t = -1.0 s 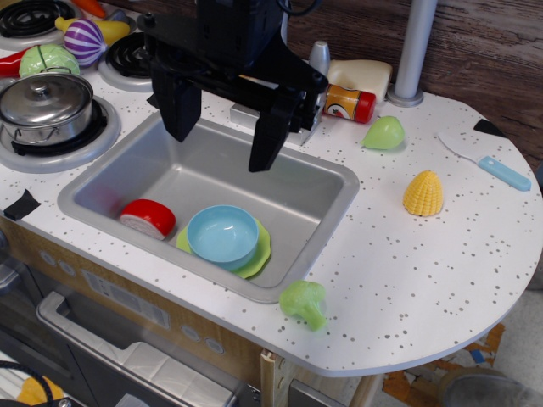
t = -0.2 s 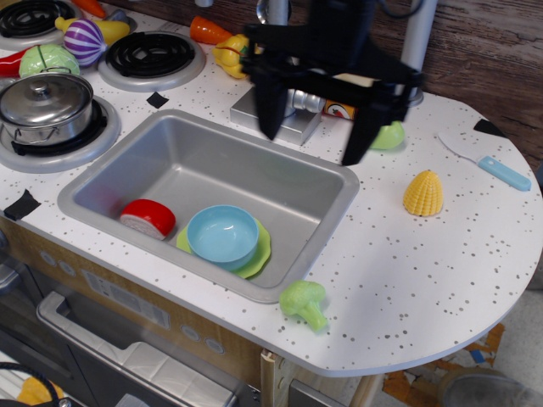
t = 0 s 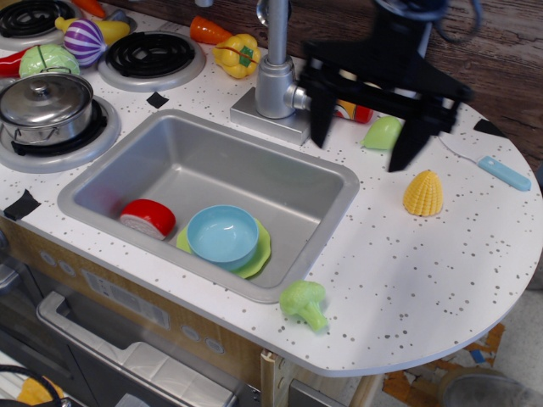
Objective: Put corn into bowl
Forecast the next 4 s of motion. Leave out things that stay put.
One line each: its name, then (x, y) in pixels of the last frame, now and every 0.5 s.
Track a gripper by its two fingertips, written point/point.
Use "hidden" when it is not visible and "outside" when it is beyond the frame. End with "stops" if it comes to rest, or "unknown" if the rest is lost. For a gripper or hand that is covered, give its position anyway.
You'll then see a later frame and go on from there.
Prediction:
yellow toy corn: (423, 194) (423, 194) (423, 194) (423, 195) (416, 195) (364, 163) (286, 150) (224, 198) (203, 244)
black robot gripper: (319, 147)/(395, 170) (374, 160)/(438, 182) (408, 177)/(466, 194) (399, 191)/(452, 208) (391, 198)/(437, 215) (341, 166)/(384, 185) (263, 151)/(305, 173) (202, 191)/(243, 212) (176, 191)/(221, 216)

